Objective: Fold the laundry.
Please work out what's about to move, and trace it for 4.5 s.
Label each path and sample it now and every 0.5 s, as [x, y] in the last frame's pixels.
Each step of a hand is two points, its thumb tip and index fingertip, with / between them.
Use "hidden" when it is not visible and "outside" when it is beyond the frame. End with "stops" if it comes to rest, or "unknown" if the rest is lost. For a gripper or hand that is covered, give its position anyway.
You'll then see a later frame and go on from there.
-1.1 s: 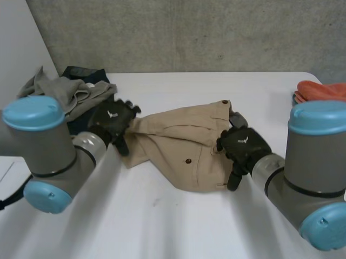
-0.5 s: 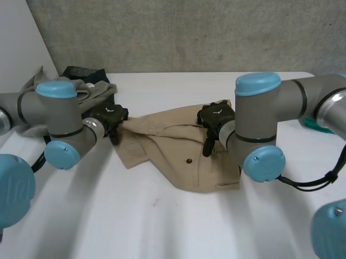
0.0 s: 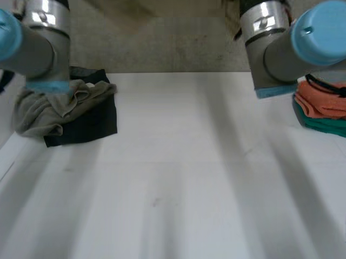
khaki shorts: [162, 3] [174, 119] [174, 136] [178, 64] [178, 53] [178, 132] [183, 101] [176, 60] [170, 139] [180, 183]
left gloved robot hand: outside [108, 127]/[115, 110] [98, 171]/[112, 138] outside outside [86, 132]/[96, 118] [74, 115]/[83, 100] outside [99, 179]/[109, 164] [93, 239]/[106, 224]
right gloved robot hand: outside [221, 135]/[208, 113] [234, 159]/[213, 123] outside outside [241, 128]/[223, 107] [261, 117]/[242, 96] outside [237, 160]/[219, 141] [265, 223]/[240, 207]

